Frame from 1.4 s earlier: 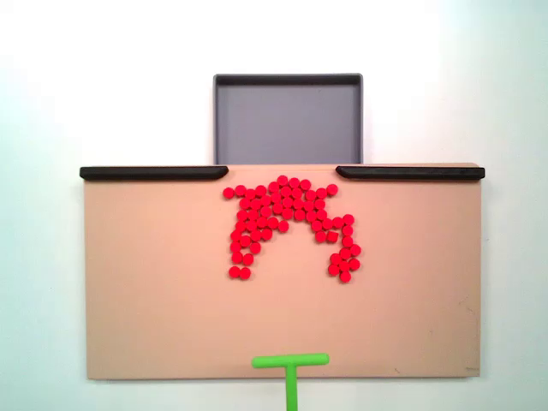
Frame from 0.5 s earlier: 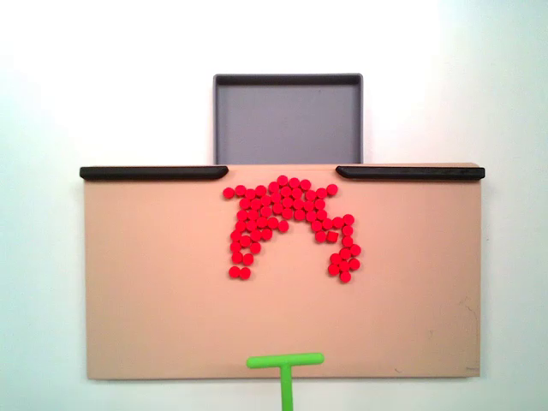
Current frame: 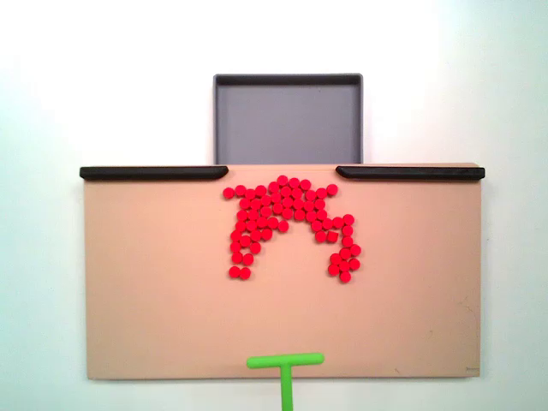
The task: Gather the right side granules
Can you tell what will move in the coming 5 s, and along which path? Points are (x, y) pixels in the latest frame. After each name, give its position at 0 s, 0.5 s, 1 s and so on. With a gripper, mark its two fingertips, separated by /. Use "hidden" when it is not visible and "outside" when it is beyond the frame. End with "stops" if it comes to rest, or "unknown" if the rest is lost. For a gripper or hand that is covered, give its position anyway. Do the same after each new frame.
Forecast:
green T-shaped pusher with brown handle: (286, 382) (285, 382) (283, 382) (289, 381) (307, 376) (331, 370) (393, 372) (401, 390) (432, 386) (438, 360) (446, 338)
black robot gripper: outside outside outside outside outside outside outside outside (465, 409)/(485, 395) (462, 392)/(480, 360) (469, 368)/(485, 337)

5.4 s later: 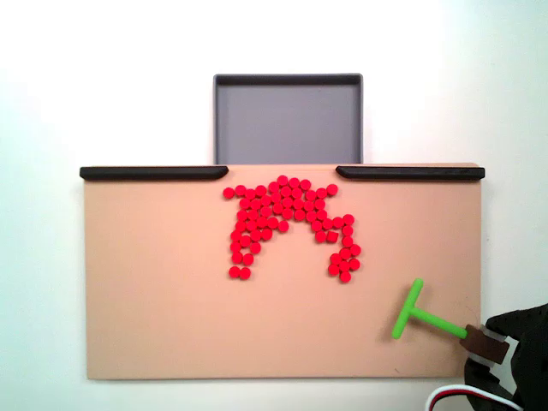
green T-shaped pusher with brown handle: (446, 325) (428, 310) (419, 301) (409, 294) (397, 289) (392, 283) (389, 279) (384, 273) (378, 270) (373, 268) (363, 266)
cluster of red granules: (341, 249) (341, 249) (341, 249) (341, 249) (340, 249) (338, 249) (336, 248) (332, 247) (327, 247) (324, 247) (316, 247)
black robot gripper: (469, 356)/(485, 325) (452, 338)/(467, 308) (444, 328)/(458, 299) (434, 321)/(448, 291) (423, 315)/(436, 285) (418, 309)/(430, 279) (415, 304)/(427, 274) (410, 298)/(423, 268) (404, 294)/(416, 264) (399, 292)/(411, 262) (390, 288)/(400, 258)

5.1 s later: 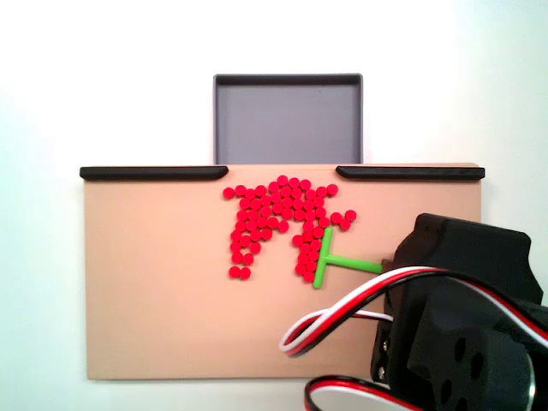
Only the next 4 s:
green T-shaped pusher with brown handle: (360, 265) (358, 262) (381, 260) (381, 284) (338, 331) (300, 362) (289, 372) (292, 370) (298, 371)
black robot gripper: (388, 287)/(397, 257) (386, 285)/(395, 255) (409, 289)/(422, 257) (389, 325)/(420, 304) (323, 375)/(366, 371) outside outside outside outside

